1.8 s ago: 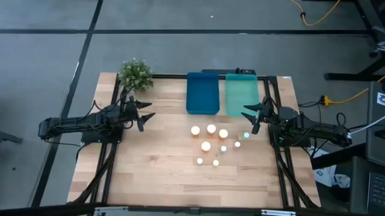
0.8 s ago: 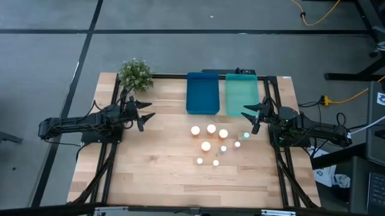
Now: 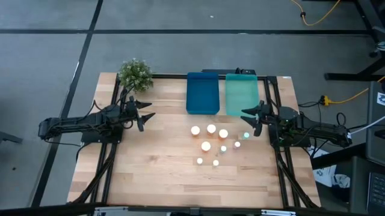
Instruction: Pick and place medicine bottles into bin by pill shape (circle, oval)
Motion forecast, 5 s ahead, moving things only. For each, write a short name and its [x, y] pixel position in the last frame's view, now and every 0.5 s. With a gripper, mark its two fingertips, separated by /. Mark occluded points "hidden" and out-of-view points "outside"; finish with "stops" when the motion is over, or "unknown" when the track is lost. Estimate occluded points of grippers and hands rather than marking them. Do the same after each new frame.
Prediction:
robot's left gripper: [152, 104]/[155, 113] [152, 104]/[155, 113] [152, 103]/[155, 112] [152, 103]/[155, 112] [154, 109]/[156, 117] [154, 109]/[156, 118] [154, 109]/[156, 118] [155, 110]/[155, 119] [160, 115]/[161, 125] [167, 126]/[166, 137] [169, 129]/[168, 140]
robot's right gripper: [241, 117]/[242, 112] [248, 115]/[248, 108] [250, 119]/[251, 113] [247, 127]/[249, 121] [245, 124]/[247, 118] stops

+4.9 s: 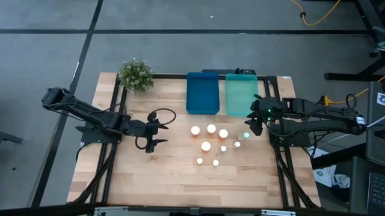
robot's left gripper: [168, 129]/[168, 140] [169, 131]/[170, 141] [172, 134]/[172, 144] [176, 130]/[177, 140] [178, 128]/[179, 138] [186, 128]/[188, 139] [188, 127]/[190, 136] [192, 127]/[194, 136] [195, 126]/[197, 135] stops

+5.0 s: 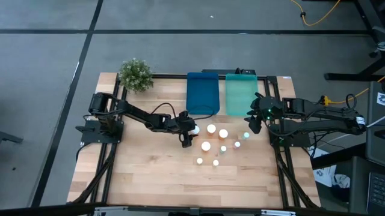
amber medicine bottle with white cap: [195, 131] [198, 120] [201, 108] [202, 95] hidden hidden hidden hidden [202, 87] stops
robot's left gripper: [197, 126]/[198, 135] [197, 127]/[198, 133] [202, 111]/[204, 118] [201, 88]/[204, 93] [207, 81]/[210, 86] [206, 81]/[209, 87] [203, 81]/[207, 88] [208, 72]/[212, 81] [206, 103]/[207, 113] [188, 111]/[187, 121] [186, 124]/[184, 133]

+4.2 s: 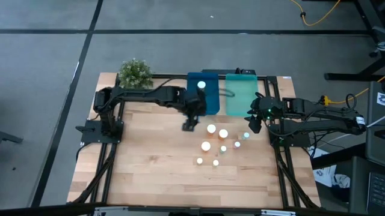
robot's left gripper: [200, 111]/[199, 122] [186, 115]/[184, 125] [188, 126]/[186, 135] [195, 124]/[194, 133] [197, 124]/[196, 133] [196, 124]/[196, 133] [196, 124]/[196, 134] [199, 128]/[198, 138] [198, 128]/[197, 138] [197, 134]/[196, 144] [202, 141]/[200, 150]

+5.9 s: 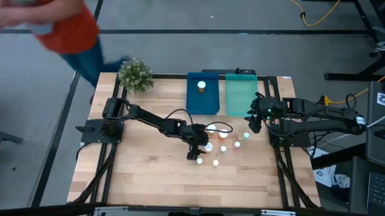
amber medicine bottle with white cap: [208, 148] [209, 149] [209, 149] [209, 149] [209, 149] [209, 149] [209, 149] [209, 149] [209, 149] [208, 146] [208, 136]
robot's left gripper: [208, 143]/[206, 153] [211, 145]/[209, 154] [212, 144]/[209, 154] [212, 144]/[209, 154] [212, 144]/[209, 154] [212, 144]/[209, 154] [212, 144]/[209, 154] [212, 144]/[209, 154] [212, 144]/[209, 154] [212, 144]/[210, 152] [211, 136]/[209, 143]

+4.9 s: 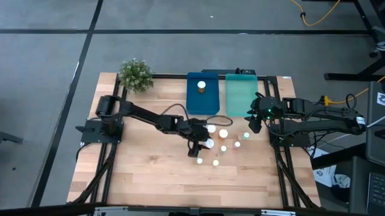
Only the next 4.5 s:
amber medicine bottle with white cap: [208, 144] [207, 106] [199, 92] [200, 99] [200, 100] hidden [200, 100] stops
robot's left gripper: [211, 141]/[210, 148] [209, 99]/[210, 106] [199, 91]/[202, 96] [200, 96]/[202, 102] [200, 94]/[203, 102] [204, 96]/[207, 104] [208, 121]/[209, 131] [199, 124]/[200, 134] [209, 127]/[209, 137] [214, 127]/[215, 137]

